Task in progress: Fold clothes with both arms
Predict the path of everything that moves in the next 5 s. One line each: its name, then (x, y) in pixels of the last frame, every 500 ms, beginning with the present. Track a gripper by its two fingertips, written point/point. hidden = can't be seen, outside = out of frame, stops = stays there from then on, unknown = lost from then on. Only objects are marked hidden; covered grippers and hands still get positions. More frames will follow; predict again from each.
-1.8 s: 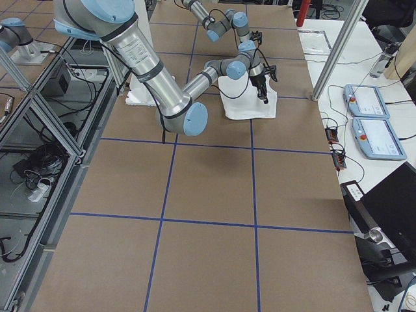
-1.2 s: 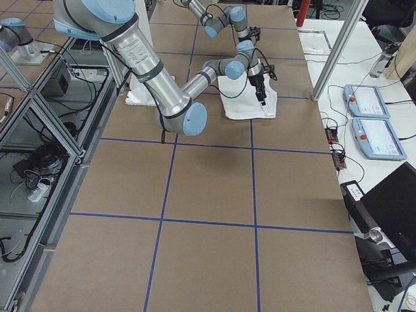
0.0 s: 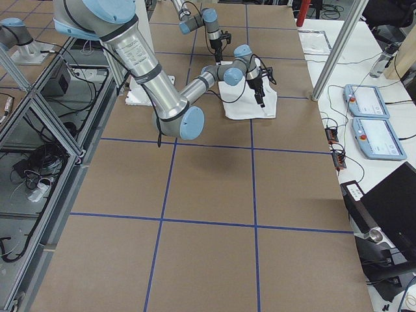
white T-shirt: (248, 90) (248, 90) (248, 89) (247, 76) (251, 71) (256, 70) stops
robot's left gripper: (221, 61)/(220, 67) (220, 65)/(220, 68) (221, 64)/(221, 64) (241, 49)/(241, 49) (274, 45)/(274, 45) (285, 45)/(285, 47) (281, 38)/(279, 46) stops
robot's right gripper: (263, 97)/(263, 107) (264, 97)/(264, 107) (264, 97)/(264, 107) (264, 97)/(264, 107) (264, 96)/(264, 106) (263, 90)/(262, 100) (261, 78)/(258, 88) (258, 79)/(257, 87) (259, 81)/(257, 88) (257, 83)/(256, 89) (257, 85)/(257, 86)

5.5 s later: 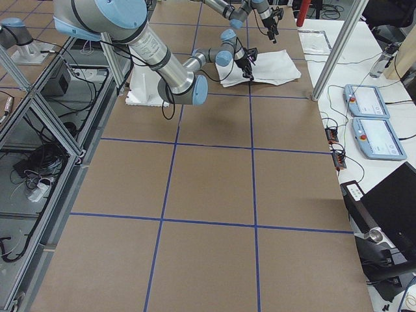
white T-shirt: (258, 68) (250, 83) (246, 89) (242, 94) stops
robot's right gripper: (253, 80)/(253, 81) (240, 96)/(240, 96) (228, 105)/(228, 105) (231, 94)/(229, 103) (242, 89)/(241, 96) (242, 97)/(242, 103) (241, 100)/(242, 106) (242, 100)/(243, 105) (242, 101)/(243, 106) (241, 103)/(243, 107) (237, 111)/(239, 115)

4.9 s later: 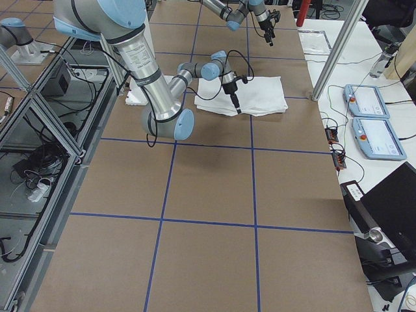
robot's left gripper: (273, 39)/(271, 47) (273, 39)/(271, 47) (266, 43)/(264, 48) (235, 50)/(234, 52) (210, 65)/(211, 68) (206, 72)/(207, 76) (206, 75)/(207, 78) (206, 78)/(207, 80) stops
robot's right gripper: (238, 110)/(240, 114) (236, 117)/(239, 122) (233, 99)/(236, 108) (223, 94)/(221, 108) (218, 95)/(215, 109) (217, 94)/(214, 109) (217, 94)/(214, 108) (216, 94)/(214, 108) (213, 95)/(208, 109) (203, 97)/(195, 108) (200, 96)/(191, 105)

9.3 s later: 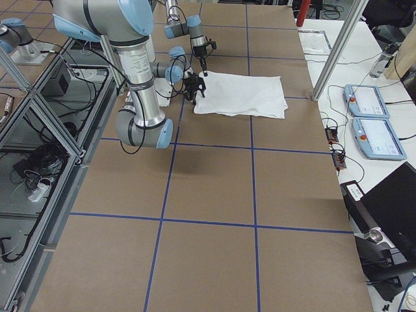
white T-shirt: (240, 96) (234, 93) (227, 90) (220, 88) (219, 89) (219, 89) (220, 90) stops
robot's left gripper: (206, 77)/(206, 77) (206, 77)/(206, 77) (204, 73)/(204, 74) (195, 53)/(195, 53) (197, 50)/(197, 51) (214, 59)/(214, 59) (227, 66)/(228, 66) (234, 67)/(234, 68) (235, 62)/(235, 68) (235, 61)/(234, 68) (240, 55)/(237, 61)
robot's right gripper: (204, 98)/(195, 104) (203, 98)/(199, 101) (204, 96)/(203, 96) (192, 76)/(192, 76) (197, 71)/(197, 71) (212, 77)/(212, 77) (224, 81)/(224, 82) (233, 81)/(230, 85) (239, 77)/(231, 87) (242, 78)/(235, 88) (244, 84)/(238, 94)

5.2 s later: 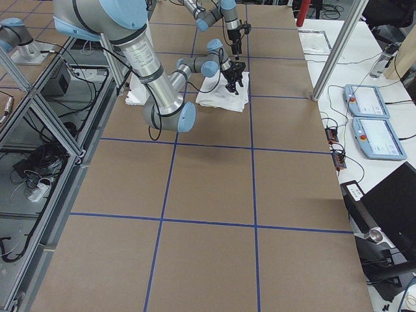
white T-shirt: (224, 90) (224, 90) (224, 90) (224, 90) (224, 90) (224, 90) (224, 90) (225, 91) (227, 93) (229, 95) (231, 98)
robot's right gripper: (242, 88)/(238, 95) (239, 91)/(234, 98) (238, 92)/(234, 99) (239, 94)/(235, 99) (240, 94)/(237, 98) (239, 96)/(236, 100) (237, 98)/(237, 98) (239, 97)/(238, 97) (239, 102)/(239, 102) (245, 104)/(245, 104) (245, 109)/(245, 109)

